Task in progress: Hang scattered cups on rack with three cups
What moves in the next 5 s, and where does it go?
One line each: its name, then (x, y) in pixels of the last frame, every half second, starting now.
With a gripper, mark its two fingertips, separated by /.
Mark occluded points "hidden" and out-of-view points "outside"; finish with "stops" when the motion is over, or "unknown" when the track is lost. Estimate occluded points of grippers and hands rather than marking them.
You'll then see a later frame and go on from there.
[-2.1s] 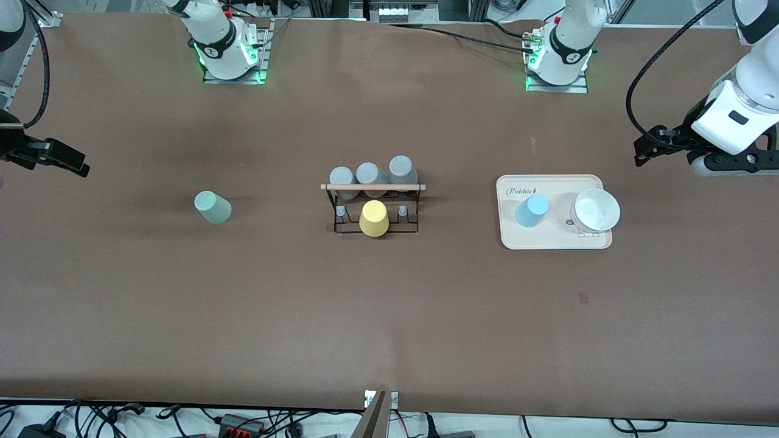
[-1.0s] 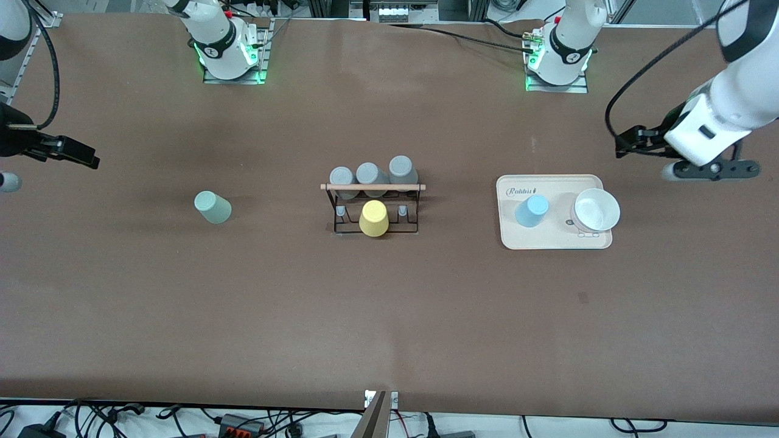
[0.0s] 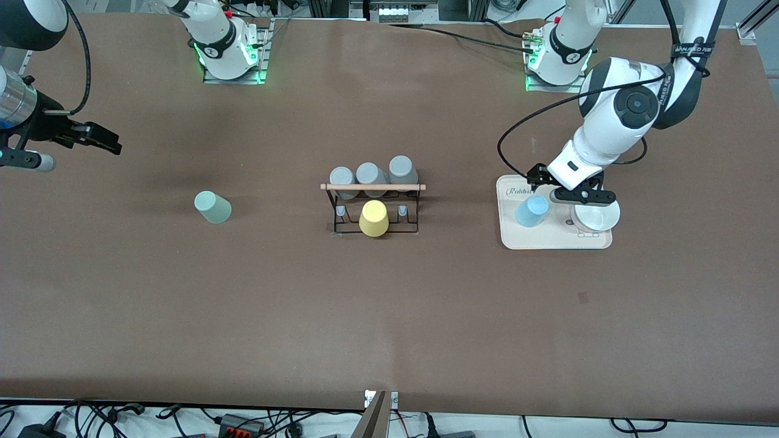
light blue cup: (532, 211) (532, 211) (531, 211) (529, 212) (528, 212) (527, 212) (528, 212) (532, 214) (528, 213) (495, 215) (463, 223)
robot's left gripper: (534, 188)/(570, 190) (532, 192)/(567, 194) (519, 200)/(552, 204) (514, 202)/(545, 206) (516, 203)/(545, 207) (517, 204)/(546, 209) (521, 209)/(543, 212) (524, 212)/(546, 215) (533, 209)/(559, 212) (484, 208)/(512, 209) (451, 216)/(479, 216)
robot's right gripper: (74, 144)/(117, 150) (74, 144)/(118, 150) (76, 144)/(119, 150) (77, 143)/(120, 149) (77, 143)/(120, 149) (77, 143)/(120, 149) (77, 143)/(119, 149) (77, 143)/(119, 149) (109, 169)/(146, 174) (148, 188)/(184, 188) (159, 200)/(194, 197)

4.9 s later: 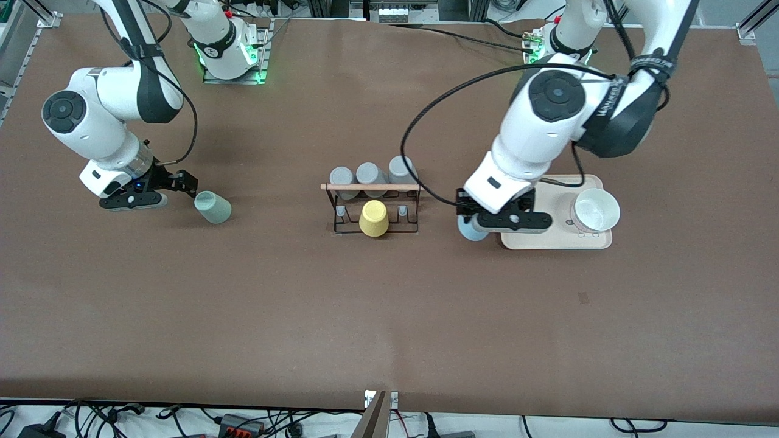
light blue cup: (473, 224) (433, 219) (421, 220) (409, 220) (405, 219) stops
robot's left gripper: (464, 218)/(492, 219) (424, 215)/(451, 213) (400, 220)/(427, 218) (395, 218)/(421, 216) (395, 212)/(420, 211) (394, 207)/(418, 205) (393, 211)/(417, 210) (392, 214)/(417, 213) (399, 215)/(435, 212) (455, 204)/(498, 201) (540, 214)/(588, 216)
robot's right gripper: (157, 198)/(192, 195) (166, 204)/(200, 200) (175, 208)/(208, 204) (186, 209)/(218, 205) (189, 208)/(221, 204) (191, 207)/(223, 203) (192, 206)/(223, 202) (193, 205)/(224, 201) (198, 205)/(220, 203) (189, 205)/(213, 202) (179, 196)/(207, 196)

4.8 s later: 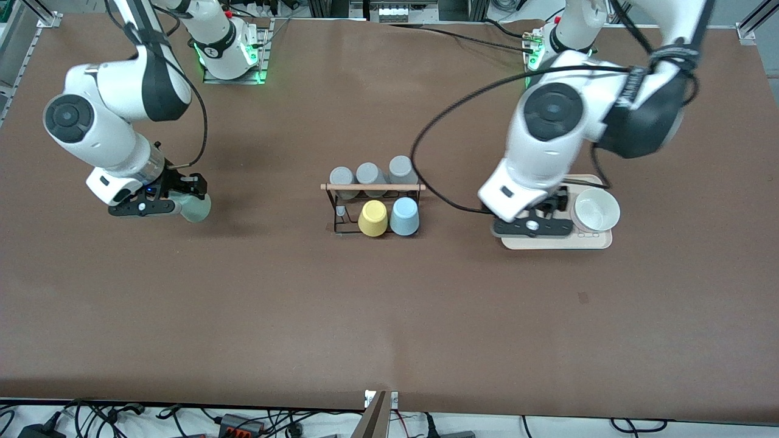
mint green cup: (191, 204) (213, 209) (256, 212) (298, 215) (325, 215) (339, 213) stops
robot's left gripper: (499, 213)/(544, 213) (581, 206)/(630, 210) (649, 173)/(700, 176) (658, 160)/(708, 160) (647, 157)/(696, 157) (648, 153)/(697, 153) (642, 156)/(691, 156) stops
robot's right gripper: (174, 198)/(200, 196) (196, 198)/(224, 202) (245, 201)/(271, 208) (291, 201)/(317, 209) (314, 203)/(340, 209) (324, 201)/(349, 207) (328, 199)/(352, 205) (328, 201)/(352, 207) (328, 202)/(353, 208) (322, 201)/(356, 210) (251, 194)/(291, 203)

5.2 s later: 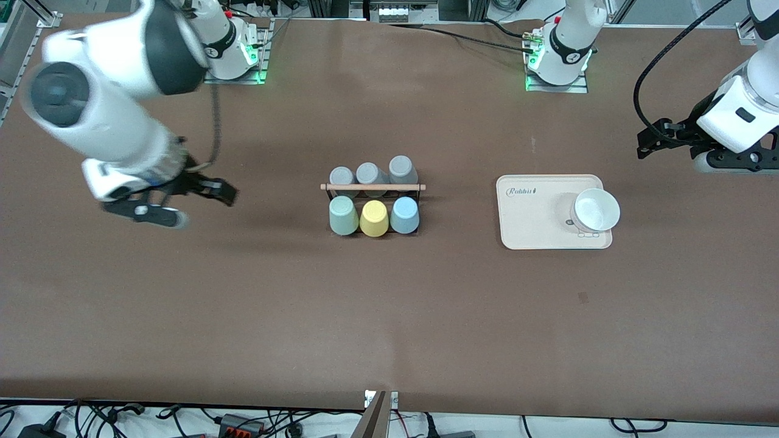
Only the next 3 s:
robot's right gripper: (190, 192)/(231, 202) (30, 169)/(73, 182) (10, 135)/(55, 149) (16, 143)/(63, 152) (25, 148)/(72, 156) (29, 150)/(78, 157) (31, 151)/(80, 157)

